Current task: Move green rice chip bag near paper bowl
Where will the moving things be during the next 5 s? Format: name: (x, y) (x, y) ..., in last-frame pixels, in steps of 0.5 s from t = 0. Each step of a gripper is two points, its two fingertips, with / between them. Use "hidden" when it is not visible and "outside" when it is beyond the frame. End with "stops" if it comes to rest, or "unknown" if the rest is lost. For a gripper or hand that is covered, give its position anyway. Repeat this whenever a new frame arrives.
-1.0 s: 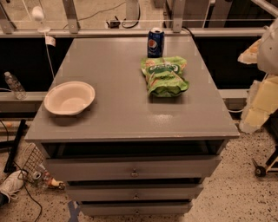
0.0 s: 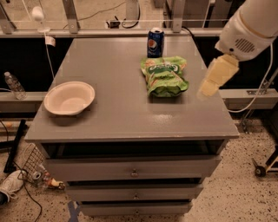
green rice chip bag: (165, 76) (165, 76) (165, 76) (165, 76) (164, 75) (158, 75) (150, 76) (146, 77) (142, 78) (130, 79) (117, 83)
robot gripper: (201, 97)/(216, 47) (180, 88)/(197, 49) (159, 80)/(179, 51) (156, 84)/(171, 65) (156, 85)/(164, 77) (154, 82)/(159, 77) (151, 81)/(155, 76) (148, 82)/(152, 77) (145, 82)/(149, 78) (133, 83)/(137, 78) (122, 87)/(126, 82)

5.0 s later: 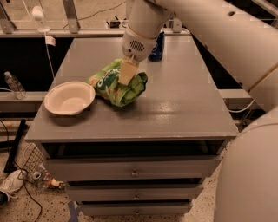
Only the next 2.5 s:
robot gripper: (122, 87)/(126, 82) (118, 90)/(122, 84) (117, 91)/(122, 82) (115, 93)/(122, 76) (115, 99)/(123, 66) (136, 102)/(147, 61)

